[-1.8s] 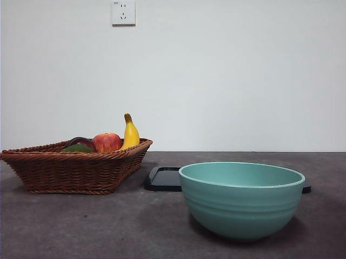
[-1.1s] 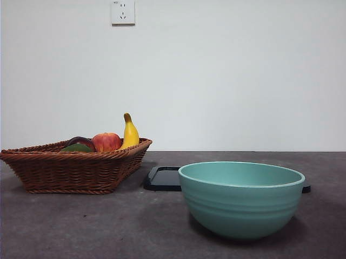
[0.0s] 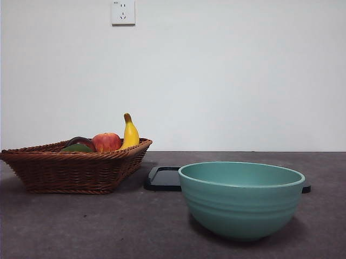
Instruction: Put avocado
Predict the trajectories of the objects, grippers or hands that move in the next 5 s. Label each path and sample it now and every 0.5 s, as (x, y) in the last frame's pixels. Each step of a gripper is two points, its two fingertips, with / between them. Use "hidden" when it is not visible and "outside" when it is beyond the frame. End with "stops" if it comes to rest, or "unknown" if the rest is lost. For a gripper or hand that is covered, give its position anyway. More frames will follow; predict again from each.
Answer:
green avocado: (76, 156) (76, 156) (76, 156) (76, 156) (76, 156) (75, 157) (92, 116) (183, 99) (233, 156) (240, 187) (242, 194)
left gripper: outside outside outside outside (41, 123)/(79, 115) (55, 162)/(87, 159) (77, 126)/(106, 121) (166, 112)/(202, 104) (212, 169)/(252, 166) (221, 165)/(262, 161) (182, 102)/(219, 91)

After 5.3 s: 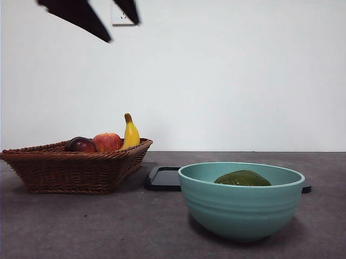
green avocado: (242, 194) (242, 194) (242, 194) (246, 194) (241, 170) (217, 127) (218, 149) (217, 159) stops
teal bowl: (242, 200) (242, 200) (242, 200) (244, 199) (236, 174) (214, 131) (217, 152) (217, 162) stops
left gripper: (110, 42)/(137, 24) (49, 58)/(72, 11) (48, 47)/(71, 2) stops
right gripper: outside (323, 29)/(345, 45) (287, 134)/(316, 147) (275, 177)/(291, 184) (263, 163)/(270, 165) (240, 124)/(245, 126) (239, 146)/(244, 147) (240, 143)/(248, 145) (252, 70)/(270, 74) (290, 1)/(306, 12) (328, 3)/(340, 28)

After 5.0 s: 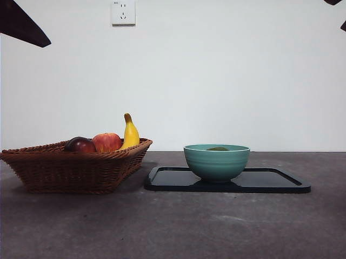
left gripper: (49, 45)/(70, 0) (55, 24)/(60, 17) (55, 24)/(60, 17) outside outside outside outside outside outside outside outside
right gripper: (330, 3)/(342, 29) (334, 14)/(338, 20) (333, 14)/(337, 20) (331, 12)/(335, 18) (331, 12)/(335, 18) (331, 12)/(335, 18) (331, 12)/(335, 18) (331, 12)/(335, 18) (330, 9)/(335, 15) outside outside

